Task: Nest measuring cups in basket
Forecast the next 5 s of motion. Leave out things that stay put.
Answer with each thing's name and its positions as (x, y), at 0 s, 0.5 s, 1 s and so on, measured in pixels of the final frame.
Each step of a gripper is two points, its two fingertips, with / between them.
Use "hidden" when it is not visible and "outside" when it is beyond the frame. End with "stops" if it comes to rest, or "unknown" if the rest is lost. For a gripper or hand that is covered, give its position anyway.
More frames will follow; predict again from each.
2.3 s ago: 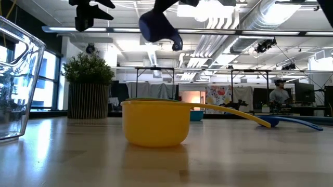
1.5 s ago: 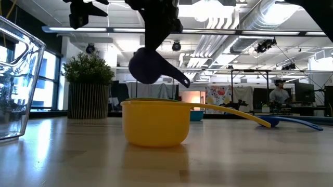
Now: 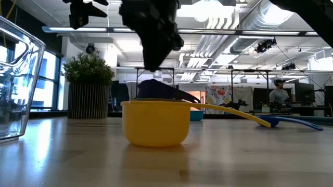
purple measuring cup: (159, 94) (159, 94) (159, 99) (158, 107) stops
robot's left gripper: (107, 16)/(108, 7) (107, 17)/(107, 8) (105, 20)/(106, 11) (105, 20)/(106, 11) (104, 21)/(105, 12) (103, 20)/(104, 11) (103, 20)/(105, 11) (103, 21)/(106, 11) (104, 24)/(107, 15) (105, 26)/(108, 17) (105, 27)/(109, 18)
robot's right gripper: (149, 69)/(154, 71) (149, 70)/(154, 71) (152, 85)/(157, 86) (153, 81)/(158, 82) (161, 50)/(167, 54) (197, 48)/(201, 50) (234, 52)/(237, 56) (205, 38)/(210, 49) (175, 12)/(179, 28) (169, 53)/(173, 65) (177, 97)/(181, 105)

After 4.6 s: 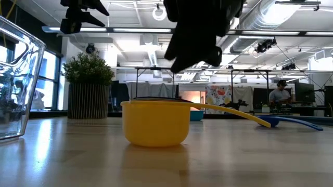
yellow measuring cup: (165, 122) (165, 122) (168, 120) (186, 111) (178, 82) (170, 53) (167, 47) (161, 67) (156, 86) (156, 92) (156, 97)
robot's right gripper: (169, 62)/(174, 73) (176, 98)/(181, 106) (176, 115)/(181, 122) (179, 120)/(180, 120) (171, 87)/(171, 88) (167, 66)/(167, 66) (166, 49)/(166, 49) (159, 69)/(159, 69) (155, 87)/(155, 87) (158, 92)/(158, 92) (154, 90)/(156, 91)

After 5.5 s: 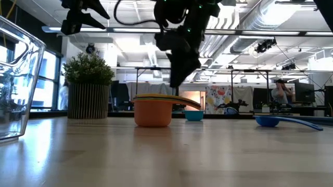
robot's left gripper: (106, 29)/(109, 21) (105, 29)/(109, 21) (105, 29)/(109, 22) (105, 29)/(109, 22) (105, 29)/(108, 22) (111, 23)/(112, 16) (122, 15)/(123, 10) (121, 17)/(122, 13) (117, 20)/(120, 18) stops
robot's right gripper: (173, 88)/(176, 89) (184, 97)/(186, 97) (183, 101)/(185, 101) (184, 101)/(186, 101) (180, 78)/(184, 80) (183, 51)/(188, 54) (191, 57)/(197, 59) (196, 70)/(203, 72) (195, 91)/(202, 92) (198, 106)/(204, 106) (199, 112)/(204, 112)

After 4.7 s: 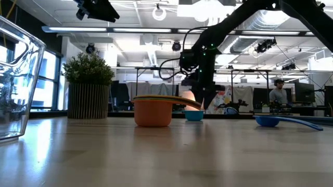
teal measuring cup: (193, 115) (193, 115) (195, 115) (184, 99) (173, 83) (170, 63) (171, 42) (196, 50) (220, 90) (225, 110) (227, 118)
robot's left gripper: (116, 21)/(119, 18) (116, 21)/(119, 18) (115, 21)/(119, 19) (114, 24)/(117, 22) (114, 25)/(117, 23) (114, 27)/(116, 24) (114, 27)/(117, 21) (114, 22)/(117, 14) (110, 13)/(114, 4) (117, 11)/outside outside
robot's right gripper: (198, 109)/(204, 109) (200, 112)/(203, 112) (201, 112)/(201, 112) (196, 105)/(196, 105) (186, 87)/(186, 87) (173, 61)/(173, 61) (176, 48)/(176, 48) (192, 56)/(192, 56) (210, 91)/(210, 91) (214, 104)/(214, 104) (215, 112)/(215, 112)

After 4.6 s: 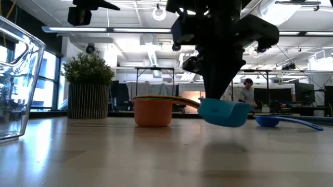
teal measuring cup: (225, 112) (228, 120) (228, 123) stops
robot's left gripper: (121, 9)/outside outside outside outside (131, 1)/outside (133, 1)/outside (146, 6)/outside outside (208, 11)/outside (219, 44)/(230, 31) (196, 83)/(210, 73)
robot's right gripper: (213, 104)/(213, 104) (216, 113)/(216, 113) (217, 112)/(212, 113) (218, 83)/(212, 87) (199, 34)/(197, 38) outside outside outside/(262, 2) (271, 3)/(271, 7) (273, 2)/(273, 6) (274, 2)/(273, 6)

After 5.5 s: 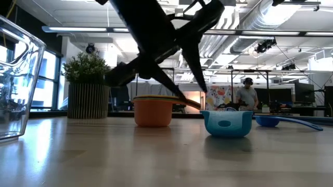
teal measuring cup: (228, 123) (228, 123) (228, 123) (228, 123) (221, 124) (221, 94) (220, 64) (182, 28) (145, 6) (133, 6) (127, 10)
robot's left gripper: (191, 103)/(205, 94) (193, 112)/(207, 103) (195, 111)/(208, 103) (197, 121)/(211, 113) (202, 132)/(214, 125) (214, 125)/(214, 125) (219, 79)/(220, 79) (172, 47)/(172, 47) (142, 21)/(142, 21) (130, 20)/(130, 20) (127, 23)/(127, 22)
robot's right gripper: (274, 2)/(273, 5) (274, 1)/(273, 5) (274, 2)/(273, 5) (274, 1)/(273, 5) (274, 1)/(273, 5) (274, 1)/(273, 5) (274, 1)/(273, 5) outside outside/(228, 1) (208, 29)/(211, 31) (196, 63)/(200, 64)

